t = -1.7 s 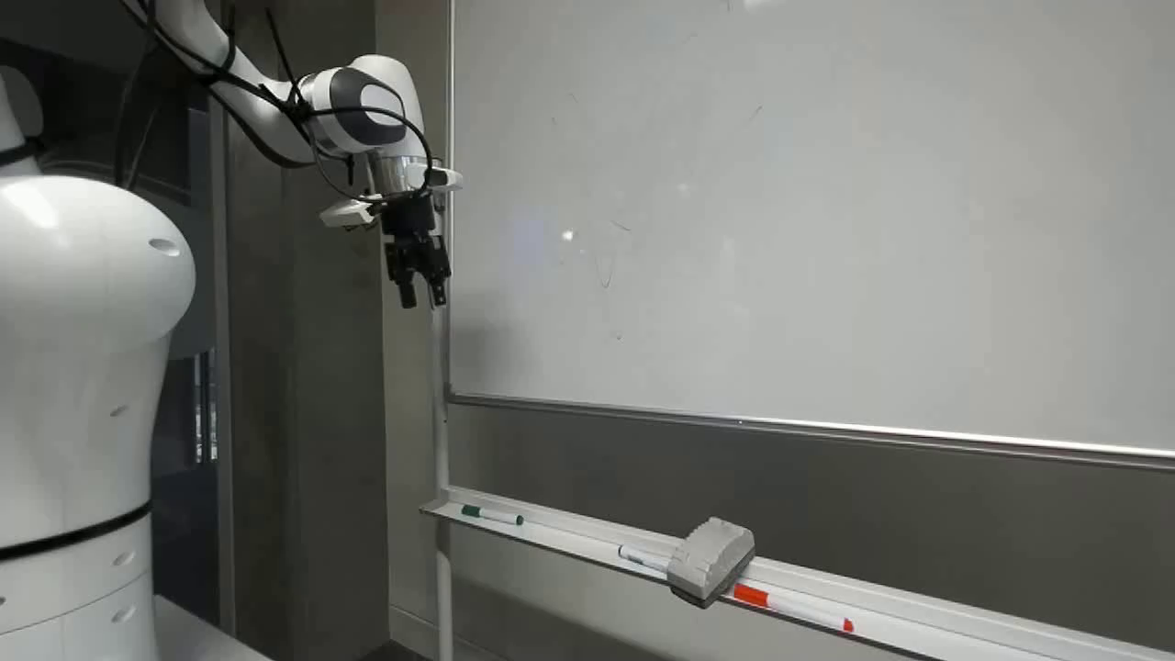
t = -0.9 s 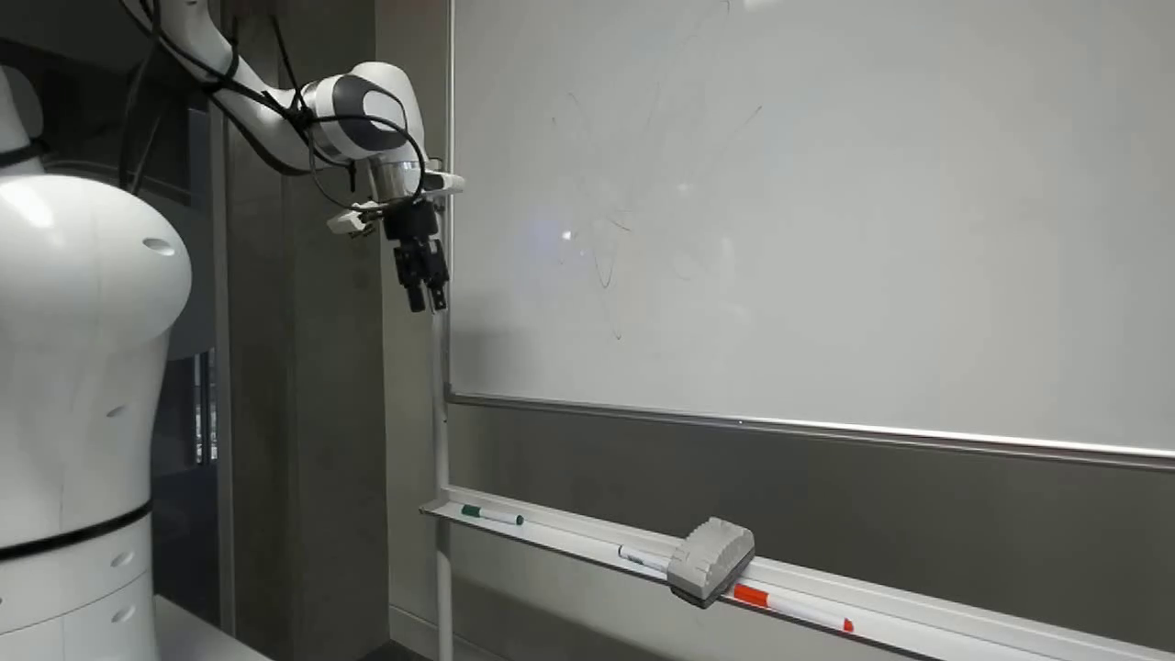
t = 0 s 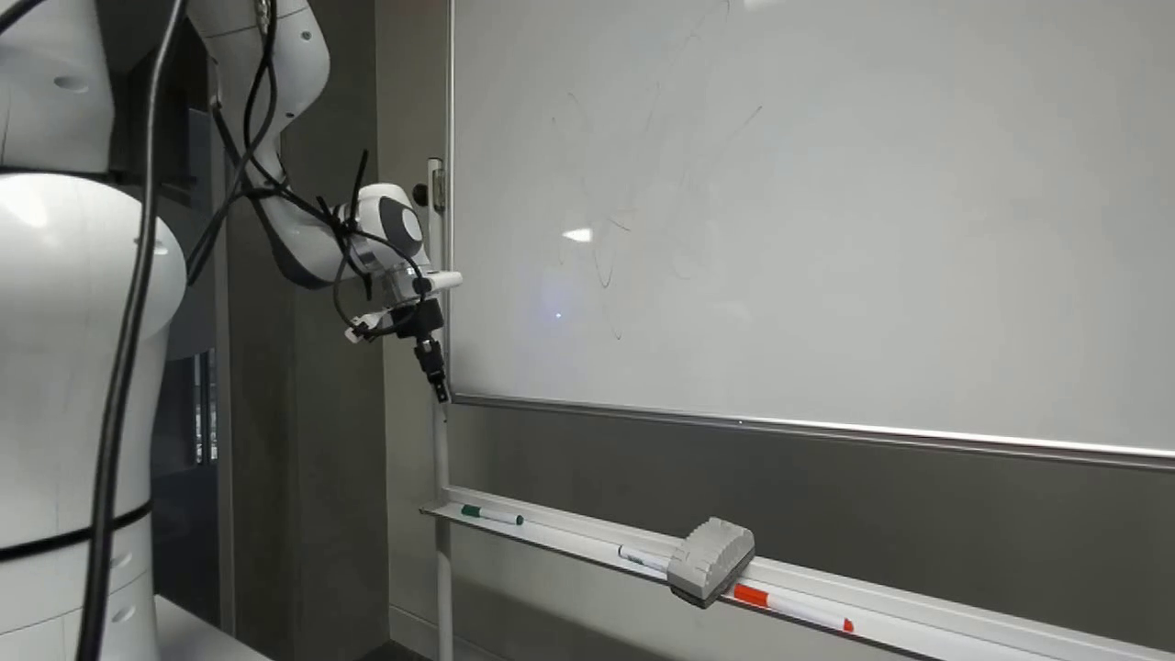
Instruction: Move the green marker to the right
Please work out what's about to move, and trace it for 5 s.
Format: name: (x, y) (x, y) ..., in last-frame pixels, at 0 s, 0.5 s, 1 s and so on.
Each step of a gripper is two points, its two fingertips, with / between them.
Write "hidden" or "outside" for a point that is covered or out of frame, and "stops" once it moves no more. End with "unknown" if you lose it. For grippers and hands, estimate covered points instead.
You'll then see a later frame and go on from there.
gripper: (447, 404)/(443, 395) (445, 416)/(441, 407) (446, 416)/(441, 406) (459, 436)/(454, 424) (467, 464)/(466, 443) (483, 470)/(492, 445) (482, 472)/(492, 448) (474, 496)/(487, 471) (477, 511)/(490, 484) (488, 510)/(502, 482) (492, 517)/(501, 498)

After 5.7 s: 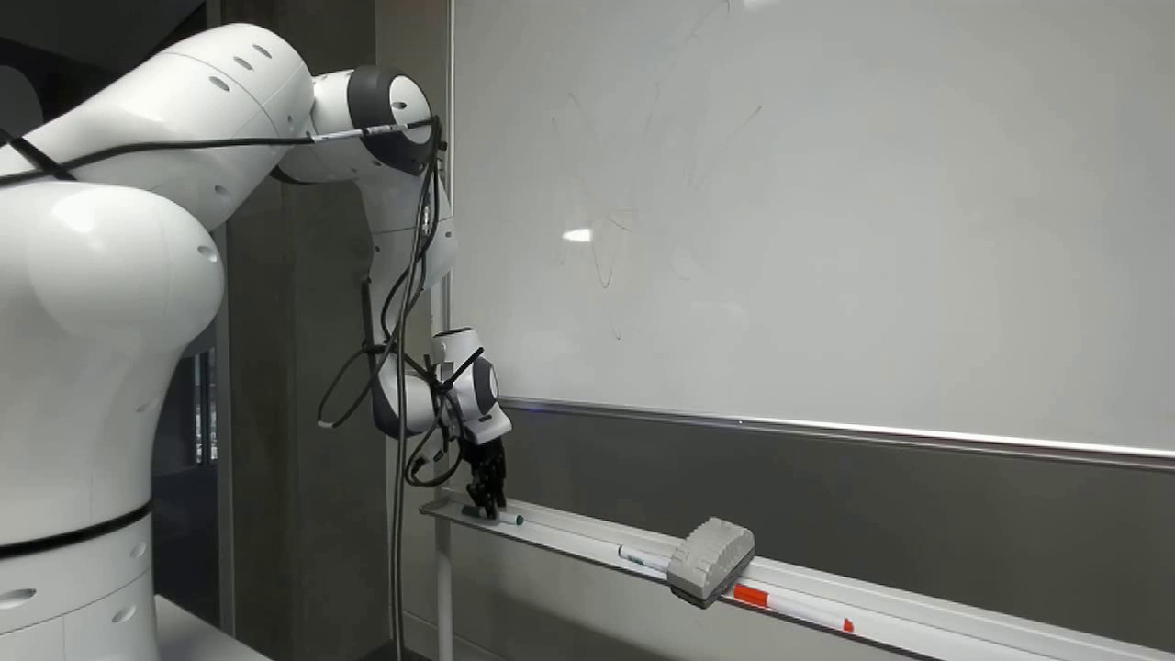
green marker: (492, 514) (492, 514) (492, 514) (492, 514) (493, 514) (493, 513) (490, 512) (483, 508) (471, 501) (459, 500) (457, 506)
gripper: (494, 518)/(500, 505) (493, 517)/(500, 504) (493, 518)/(500, 504) (491, 529)/(501, 513) (496, 522)/(501, 515) (496, 521)/(501, 514) (493, 516)/(498, 509) (488, 514)/(492, 508) (477, 503)/(481, 497) (470, 498)/(472, 494) (462, 509)/(464, 506)

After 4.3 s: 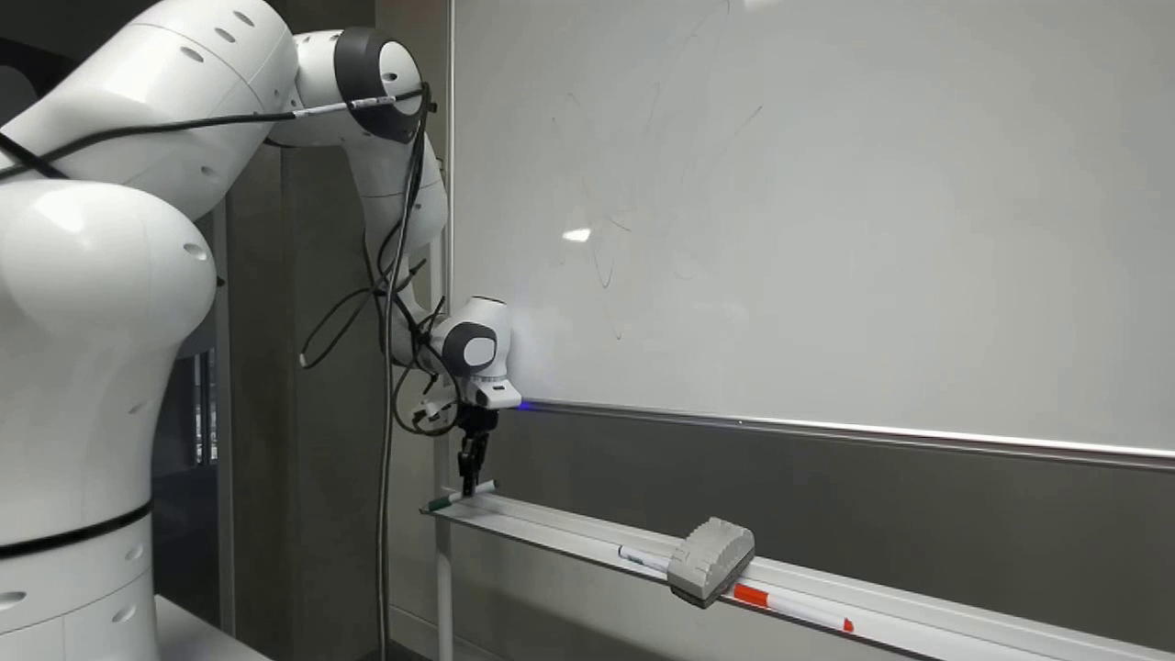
green marker: (461, 496) (456, 507) (461, 504) (476, 489) (500, 482) (526, 488) (548, 491) (563, 488) (578, 497) (588, 516) (588, 518)
gripper: (469, 496)/(472, 491) (464, 507)/(466, 504) (466, 506)/(467, 504) (485, 485)/(486, 483) (502, 478)/(502, 476) (549, 487)/(551, 485) (551, 494)/(556, 490) (563, 487)/(568, 482) (587, 500)/(593, 495) (589, 517)/(596, 512) (586, 512)/(592, 506)

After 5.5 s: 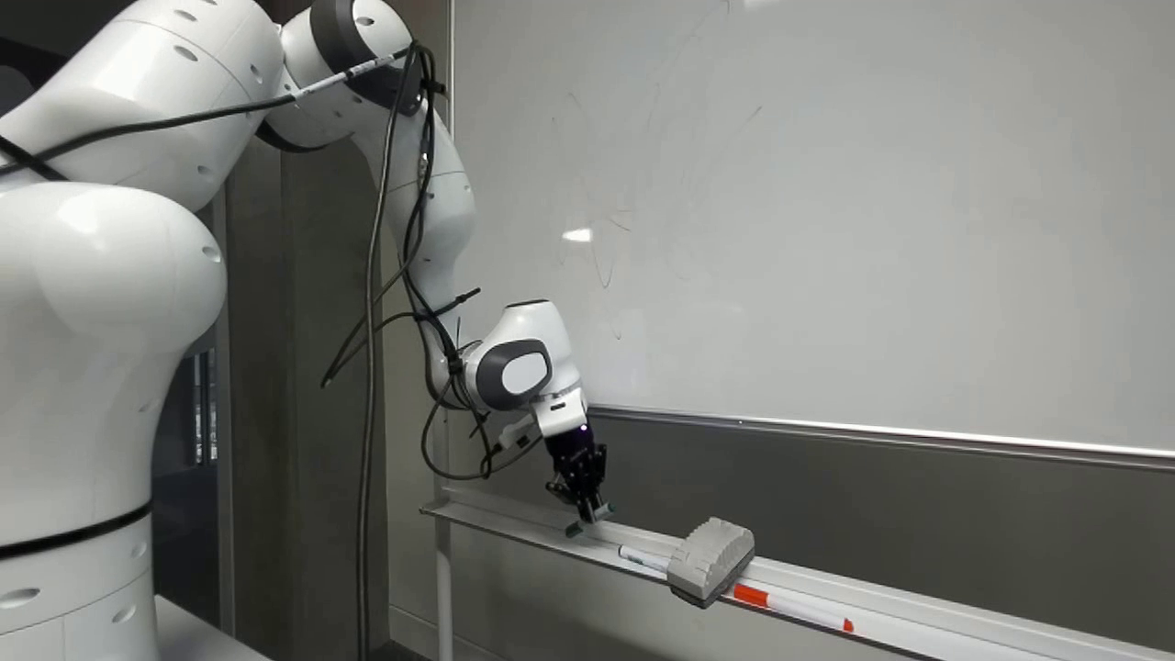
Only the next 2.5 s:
green marker: (589, 520) (591, 528) (593, 537) (595, 544) stops
gripper: (592, 520)/(597, 514) (592, 529)/(598, 522) (586, 532)/(598, 517) (567, 541)/(595, 511) (508, 550)/(534, 530) (507, 521)/(514, 512)

